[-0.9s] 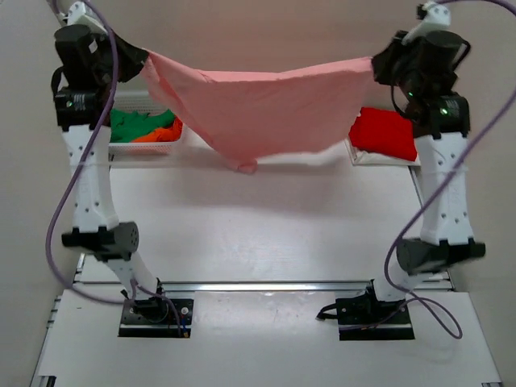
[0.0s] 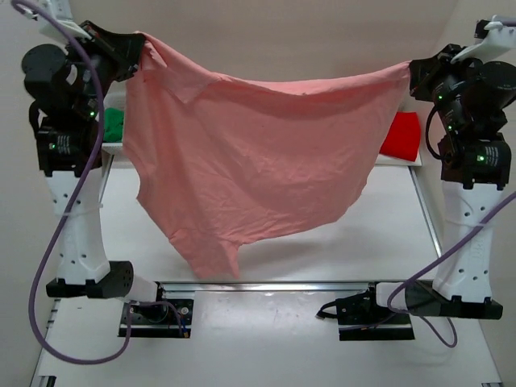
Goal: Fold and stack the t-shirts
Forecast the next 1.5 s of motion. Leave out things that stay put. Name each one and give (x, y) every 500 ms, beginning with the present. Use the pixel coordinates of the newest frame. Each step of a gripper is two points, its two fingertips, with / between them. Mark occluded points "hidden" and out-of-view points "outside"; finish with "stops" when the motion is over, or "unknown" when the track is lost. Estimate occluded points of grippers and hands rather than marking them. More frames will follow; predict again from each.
pink t-shirt: (249, 152) (257, 114) (267, 150) (276, 181)
robot's left gripper: (141, 33)/(141, 33) (152, 29)/(152, 29) (177, 97)/(177, 97) (200, 230)/(200, 230)
robot's right gripper: (413, 61)/(415, 61) (390, 51)/(393, 51) (395, 108)/(397, 109) (375, 231)/(377, 232)

